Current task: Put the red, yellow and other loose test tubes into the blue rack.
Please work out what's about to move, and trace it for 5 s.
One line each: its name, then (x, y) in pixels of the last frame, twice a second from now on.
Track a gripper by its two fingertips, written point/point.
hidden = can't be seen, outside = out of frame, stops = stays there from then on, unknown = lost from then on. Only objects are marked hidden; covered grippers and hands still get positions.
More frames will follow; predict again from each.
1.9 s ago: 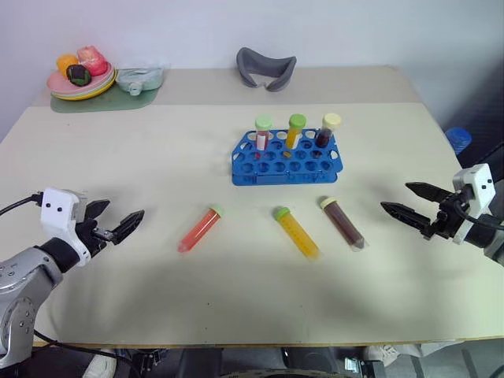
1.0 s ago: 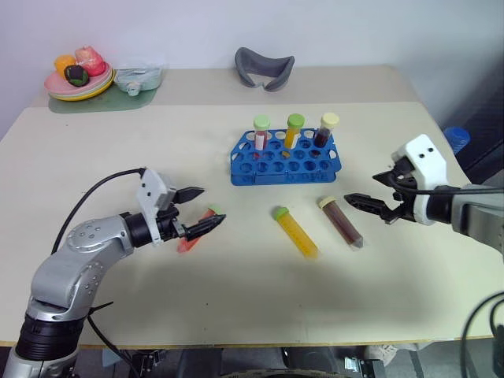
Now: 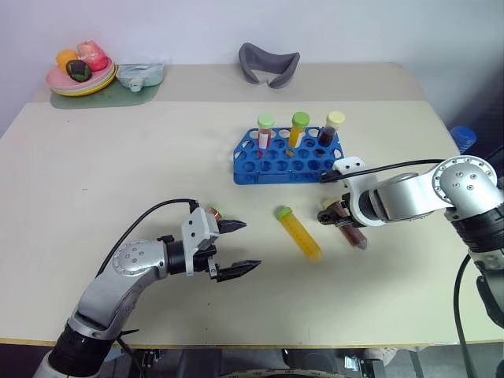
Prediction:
yellow test tube with green cap: (297, 232) (297, 232) (297, 232) (297, 232) (297, 232) (297, 232) (297, 232) (301, 230) (310, 224) (315, 224) (299, 182)
dark brown test tube with cream cap: (343, 223) (342, 225) (339, 182) (339, 144) (338, 139) (335, 142) (333, 150) (332, 153) (332, 153) (332, 153) hidden
left gripper: (247, 224)/(261, 261) (246, 227)/(261, 265) (241, 218)/(259, 254) (246, 196)/(267, 229) (252, 184)/(274, 215) (251, 182)/(274, 214) (233, 186)/(254, 217) (223, 193)/(242, 224) (224, 204)/(242, 237) (229, 207)/(247, 241) (228, 206)/(246, 240)
right gripper: (322, 218)/(343, 198) (328, 218)/(343, 205) (326, 175)/(342, 167) (328, 136)/(349, 132) (329, 130)/(351, 129) (326, 137)/(348, 134) (317, 171)/(346, 155) (294, 211)/(323, 188) (292, 230)/(319, 209) (303, 226)/(318, 216) (289, 181)/(304, 171)

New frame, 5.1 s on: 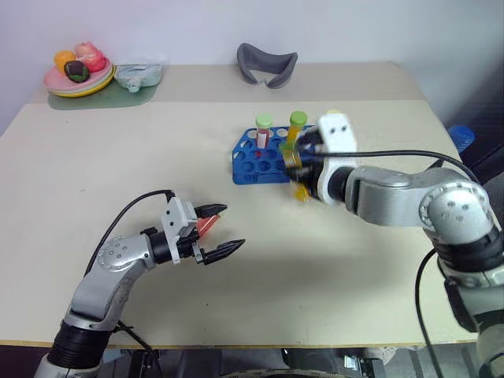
red test tube with light green cap: (200, 229) (200, 229) (200, 229) (200, 229) (200, 229) (200, 229) (200, 229) (197, 227) (196, 179) (238, 132) (266, 140)
yellow test tube with green cap: (295, 171) (302, 128) (300, 135) (298, 142) (298, 152) stops
left gripper: (228, 206)/(245, 240) (219, 184)/(241, 211) (222, 180)/(245, 206) (225, 176)/(250, 201) (220, 174)/(246, 198) (194, 176)/(221, 199) (190, 210)/(214, 229) (192, 220)/(204, 231) (192, 172)/(204, 181) (232, 131)/(251, 139) (259, 135)/(276, 145)
right gripper: (285, 171)/(301, 159) (293, 124)/(313, 123) (292, 130)/(312, 129) (291, 136)/(311, 135) (284, 113)/(321, 101) (274, 181)/(298, 146) (258, 221)/(273, 179) (251, 229)/(265, 185) (254, 225)/(269, 183) (278, 201)/(303, 173) (288, 200)/(316, 178)

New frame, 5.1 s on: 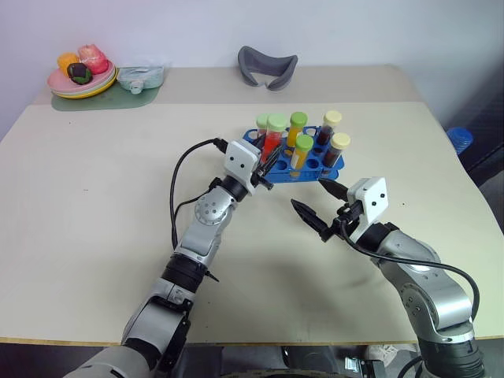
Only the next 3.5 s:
red test tube with light green cap: (271, 142) (271, 143) (271, 145) (269, 145) (268, 146) (267, 146) (267, 149) (265, 155)
left gripper: (265, 135)/(281, 146) (265, 136)/(281, 146) (265, 138)/(281, 148) (264, 138)/(280, 148) (262, 138)/(279, 148) (262, 139)/(278, 148) (257, 141)/(277, 153) (202, 148)/(233, 169)
right gripper: (291, 199)/(318, 179) (291, 199)/(318, 179) (290, 199)/(317, 179) (287, 199)/(315, 179) (285, 199)/(313, 179) (284, 199)/(312, 180) (287, 199)/(314, 179) (320, 198)/(349, 176)

